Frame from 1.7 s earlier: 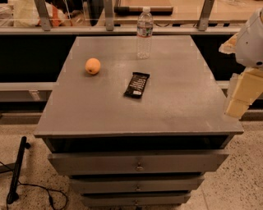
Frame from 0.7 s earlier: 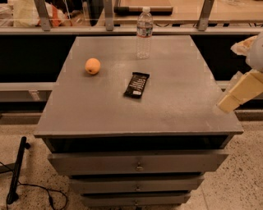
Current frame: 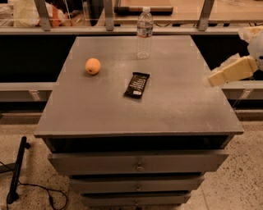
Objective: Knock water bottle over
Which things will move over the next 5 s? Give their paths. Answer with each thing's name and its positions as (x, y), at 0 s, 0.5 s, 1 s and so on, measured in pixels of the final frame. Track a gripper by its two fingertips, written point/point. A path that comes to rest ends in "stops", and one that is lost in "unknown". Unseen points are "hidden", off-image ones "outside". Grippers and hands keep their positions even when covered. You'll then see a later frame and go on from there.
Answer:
robot gripper with yellow fingers: (206, 82)/(239, 33) (202, 69)/(243, 24) (192, 62)/(235, 23) (179, 57)/(221, 23) (167, 58)/(208, 27) (155, 60)/(195, 33) (146, 59)/(184, 34) (141, 57)/(177, 34) (136, 55)/(171, 32) (133, 53)/(166, 31) (131, 50)/(163, 30)

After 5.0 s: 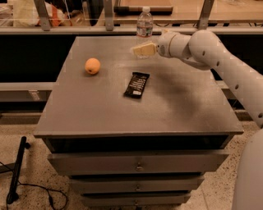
clear plastic water bottle: (145, 34) (145, 34) (142, 33) (140, 28) (146, 16) (152, 6) (159, 0) (160, 4) (158, 16) (158, 29) (162, 44)
robot gripper with yellow fingers: (131, 50)/(163, 30) (126, 49)/(154, 32) (127, 45)/(144, 34) (131, 37)/(139, 32) (136, 25)/(144, 20) (141, 13)/(149, 10) (148, 0)/(155, 0) outside outside (161, 44)/(159, 33) (165, 57)/(163, 46)

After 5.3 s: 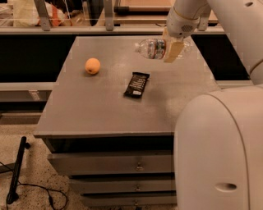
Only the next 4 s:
clear plastic water bottle: (164, 49) (162, 59) (161, 64) (163, 64) (165, 62) (166, 61) (170, 56) (167, 50) hidden
robot gripper with yellow fingers: (168, 62)/(166, 51) (167, 71)/(164, 60) (165, 76)/(163, 65) (167, 75)/(165, 64) (171, 73)/(167, 63) (174, 75)/(164, 56) (180, 78)/(158, 39) (180, 75)/(159, 36) (177, 73)/(158, 33)

